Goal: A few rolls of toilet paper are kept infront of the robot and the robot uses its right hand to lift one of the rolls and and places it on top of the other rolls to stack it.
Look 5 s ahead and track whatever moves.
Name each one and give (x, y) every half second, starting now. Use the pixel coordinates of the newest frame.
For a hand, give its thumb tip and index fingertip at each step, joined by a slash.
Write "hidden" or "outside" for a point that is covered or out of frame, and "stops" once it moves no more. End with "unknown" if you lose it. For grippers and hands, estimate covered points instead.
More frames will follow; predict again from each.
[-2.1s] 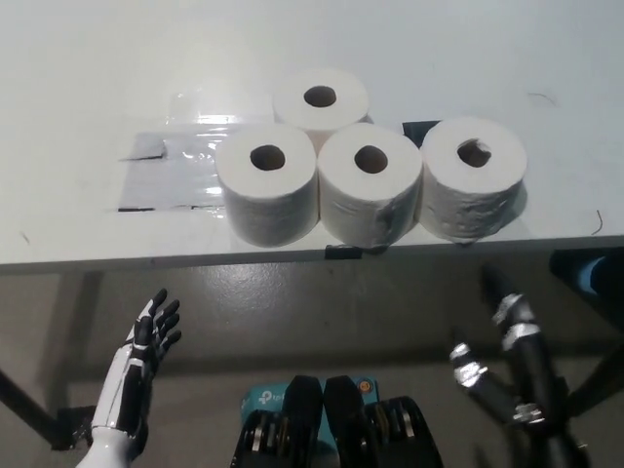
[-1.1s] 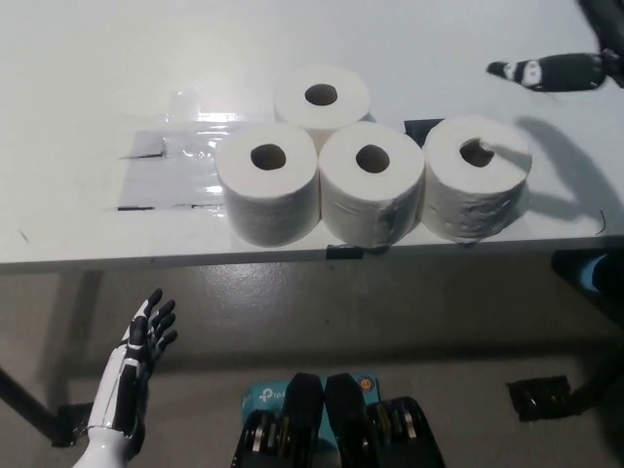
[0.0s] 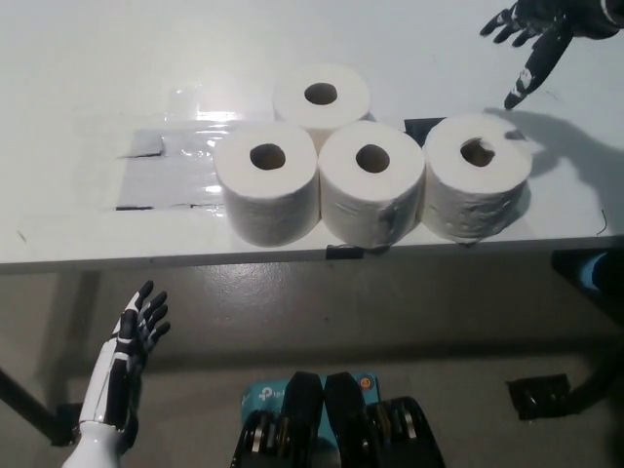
left robot hand: (131, 312)/(150, 282) (129, 308)/(150, 278) (128, 306)/(149, 275) (128, 303)/(149, 273) (127, 303)/(148, 273) (127, 302)/(148, 273) (126, 302)/(147, 272) (123, 302)/(146, 271) stops
right robot hand: (507, 106)/(482, 34) (491, 123)/(462, 55) (474, 141)/(444, 72) (483, 153)/(450, 84) (474, 152)/(441, 87) (468, 153)/(437, 84) (469, 156)/(441, 88) (475, 161)/(447, 98) (475, 169)/(439, 115) (473, 171)/(441, 121) (470, 166)/(449, 115)

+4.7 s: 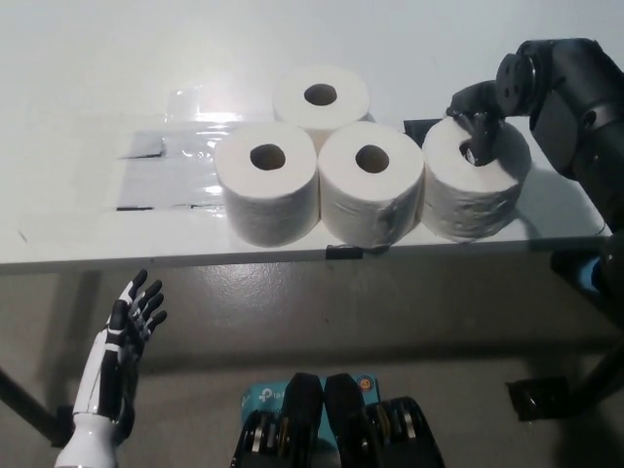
wrinkled white toilet paper roll: (475, 178) (470, 169) (483, 145) (494, 64) (485, 28) (386, 8) (359, 69) (335, 104) (326, 102) (323, 100) (315, 100)
white toilet paper roll: (268, 183) (262, 187) stops
white toilet paper roll: (371, 184) (364, 186) (363, 186) stops
white toilet paper roll: (322, 121) (313, 123) (311, 123) (311, 123) (311, 123) (311, 123) (311, 123) (307, 123) (304, 123) (307, 123) hidden
right robot hand: (472, 171)/(448, 120) (469, 163)/(451, 111) (486, 139)/(477, 87) (508, 59)/(509, 16) (507, 34)/(513, 0) (421, 5)/(419, 0) (385, 67)/(376, 21) (351, 103)/(336, 31) (333, 101)/(306, 26) (329, 88)/(297, 13) (326, 70)/(305, 0)

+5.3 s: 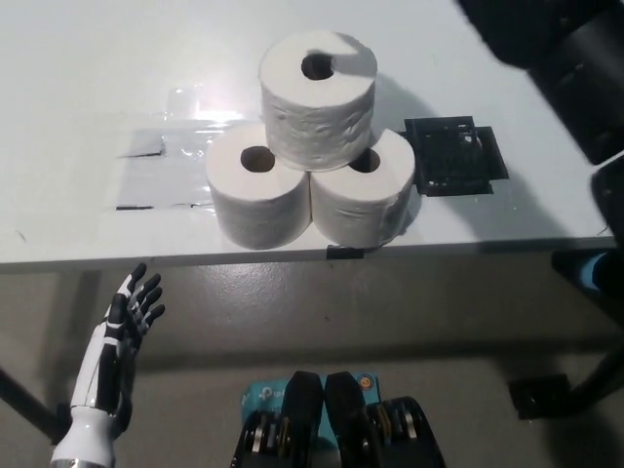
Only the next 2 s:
left robot hand: (120, 294)/(143, 264) (122, 283)/(145, 254) (129, 259)/(152, 232) (135, 276)/(157, 251) (142, 304)/(163, 280)
right robot hand: outside outside (484, 159)/(545, 76) (449, 347)/(505, 240) (423, 404)/(479, 316)

